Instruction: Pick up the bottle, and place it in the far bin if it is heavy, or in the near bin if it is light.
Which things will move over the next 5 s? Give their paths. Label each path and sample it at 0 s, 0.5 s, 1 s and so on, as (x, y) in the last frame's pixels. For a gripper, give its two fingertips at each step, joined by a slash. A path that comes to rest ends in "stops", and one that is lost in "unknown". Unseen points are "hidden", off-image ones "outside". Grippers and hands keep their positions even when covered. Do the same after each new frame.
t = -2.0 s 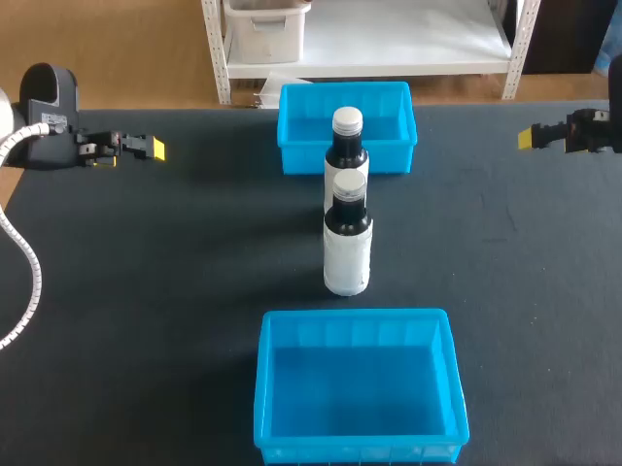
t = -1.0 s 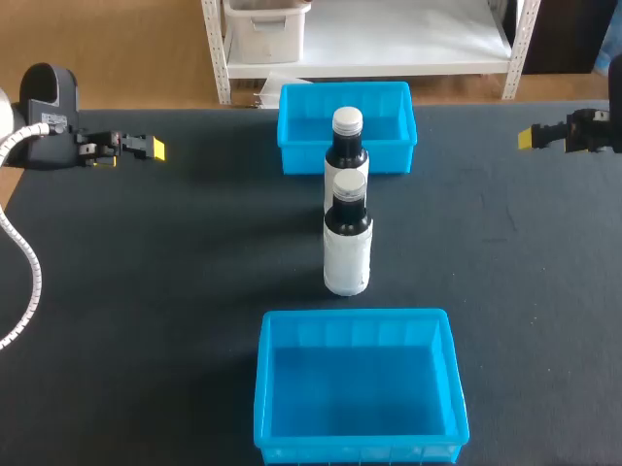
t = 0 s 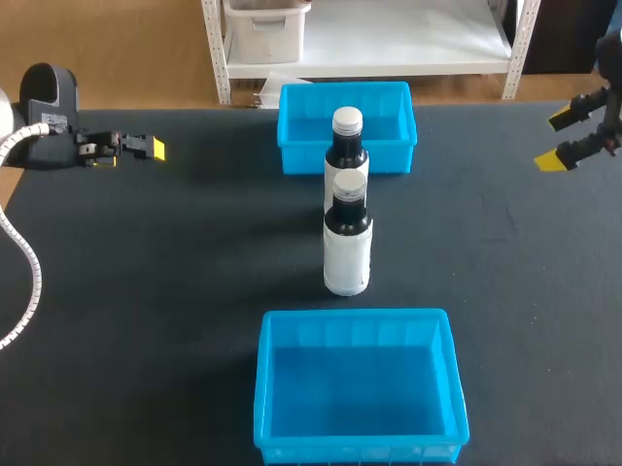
robot's right gripper: (539, 164)/(552, 127) (512, 188)/(490, 142) (458, 203)/(441, 160) (401, 223)/(388, 178) (370, 225)/(359, 181) (349, 229)/(341, 188) (342, 229)/(337, 188) (341, 233)/(336, 191) (339, 228)/(335, 192) (338, 220)/(335, 199) (338, 220)/(336, 199)

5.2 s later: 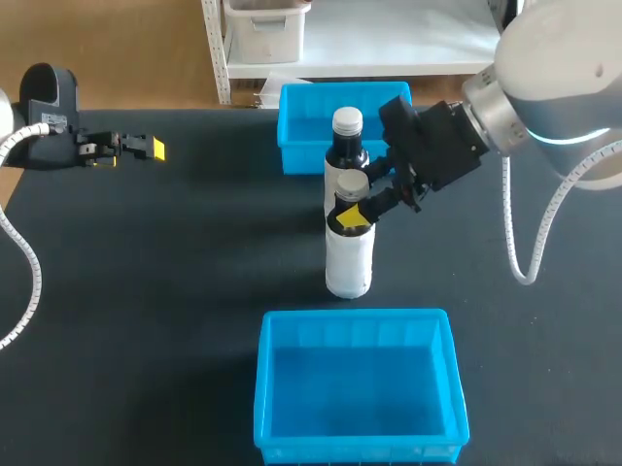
dark bottle with white label: (350, 236) (365, 221) (413, 196) (443, 162) (466, 128) (462, 92) (419, 65) (378, 52) (345, 61) (324, 74) (315, 85)
robot's right gripper: (340, 220)/(337, 200) (351, 209)/(348, 188) (403, 181)/(400, 159) (451, 149)/(448, 128) (476, 110)/(474, 90) (461, 70)/(459, 51) (409, 48)/(408, 30) (368, 36)/(369, 19) (329, 45)/(331, 28) (309, 59)/(312, 42) (301, 70)/(305, 53)

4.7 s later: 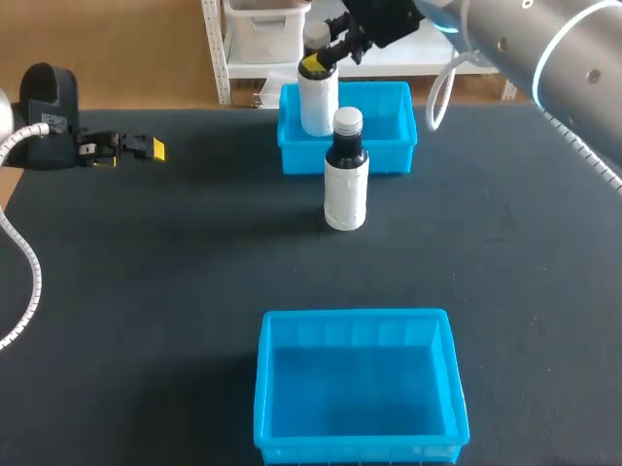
dark bottle with white label: (318, 80) (313, 89) stops
robot's right gripper: (305, 64)/(309, 47) (299, 74)/(304, 57) (297, 78)/(303, 62) (299, 86)/(310, 57) (334, 86)/(347, 53) (415, 104)/(416, 81) (445, 114)/(434, 90) (409, 142)/(396, 113) (381, 150)/(376, 115) (358, 158)/(358, 121) (348, 163)/(346, 129)

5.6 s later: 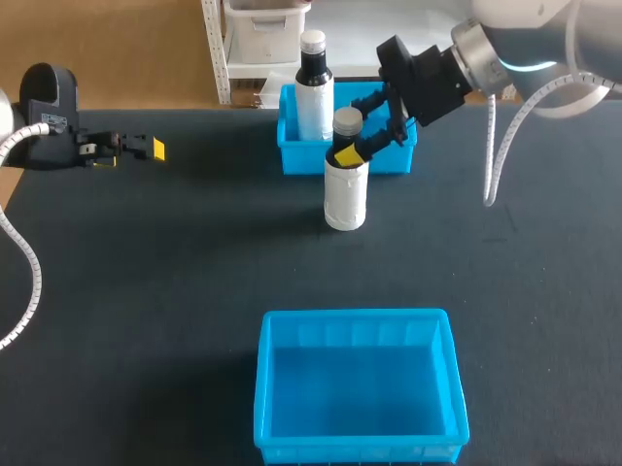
dark bottle with white label: (346, 171) (346, 172) (346, 173) (349, 172) (360, 161) (393, 142) (430, 122) (467, 102) (444, 80) (420, 58) (401, 50)
robot's right gripper: (338, 160)/(337, 128) (338, 158)/(338, 135) (337, 155)/(336, 139) (339, 153)/(338, 137) (349, 142)/(349, 126) (378, 113)/(378, 96) (430, 91)/(431, 74) (461, 79)/(463, 61) (455, 50)/(458, 32) (419, 29)/(421, 11) (385, 31)/(387, 15)

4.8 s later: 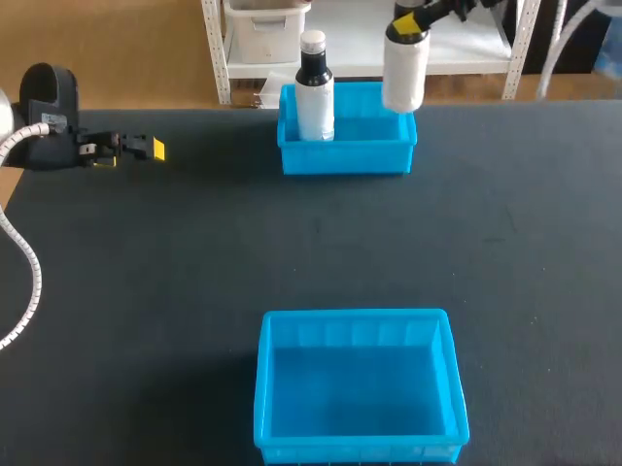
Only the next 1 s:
dark bottle with white label: (406, 45) (393, 59) (379, 73)
robot's right gripper: (396, 27)/(398, 11) (376, 38)/(377, 23) (371, 55)/(373, 39)

